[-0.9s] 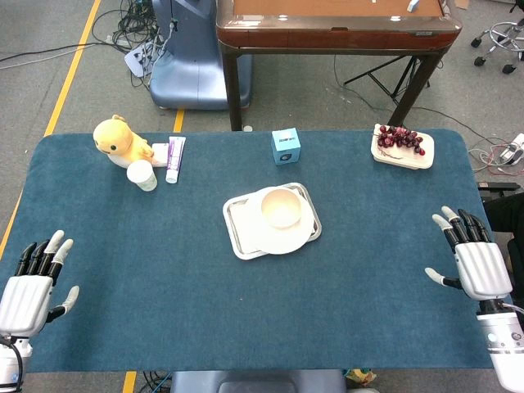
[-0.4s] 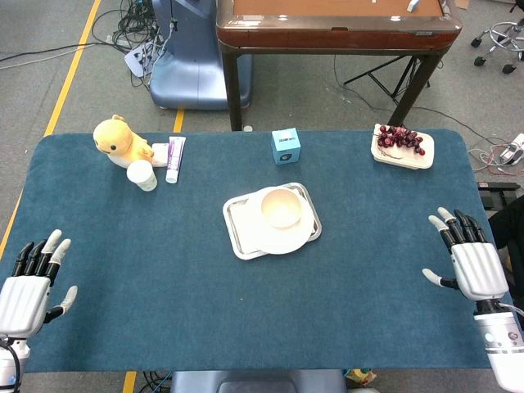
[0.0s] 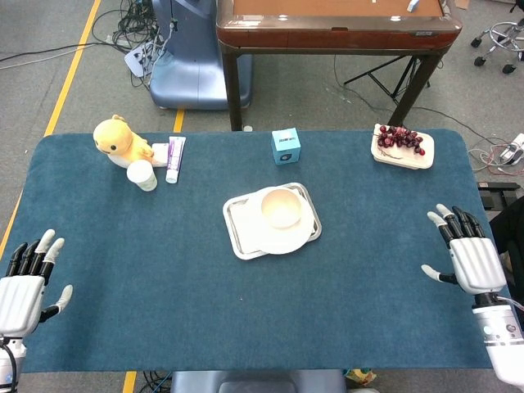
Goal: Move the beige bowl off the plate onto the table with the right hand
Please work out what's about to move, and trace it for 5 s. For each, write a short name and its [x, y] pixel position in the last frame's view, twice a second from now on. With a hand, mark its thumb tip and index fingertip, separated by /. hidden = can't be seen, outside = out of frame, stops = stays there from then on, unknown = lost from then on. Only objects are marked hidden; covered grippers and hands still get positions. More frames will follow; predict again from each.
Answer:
left robot hand: [70, 287]/[62, 239] [65, 282]/[56, 236] [59, 280]/[47, 233] [56, 279]/[43, 232] [54, 279]/[40, 231] stops
right robot hand: [423, 266]/[429, 213] [395, 244]/[391, 192] [351, 219]/[341, 171] [319, 223]/[305, 179] [304, 225]/[287, 182] [294, 226]/[276, 184] [290, 226]/[271, 185] [289, 228]/[270, 186] [289, 228]/[270, 186] [288, 227]/[272, 186] [287, 224]/[274, 186]

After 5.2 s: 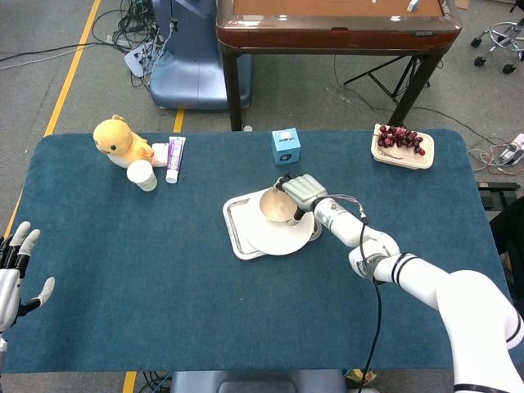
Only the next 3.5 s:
beige bowl: [279, 205] [279, 202] [312, 219] [338, 247] [338, 255] [342, 262] stops
left robot hand: [52, 278]/[38, 231] [55, 279]/[42, 232] [64, 281]/[54, 233] [66, 282]/[56, 235] [64, 282]/[53, 234] [61, 281]/[49, 233] [62, 282]/[51, 234] [67, 282]/[57, 235]
right robot hand: [287, 223]/[275, 185] [289, 222]/[275, 181] [320, 242]/[307, 196] [347, 270]/[334, 223] [348, 278]/[334, 232] [352, 285]/[335, 236] [367, 279]/[347, 230] [410, 267]/[407, 213]

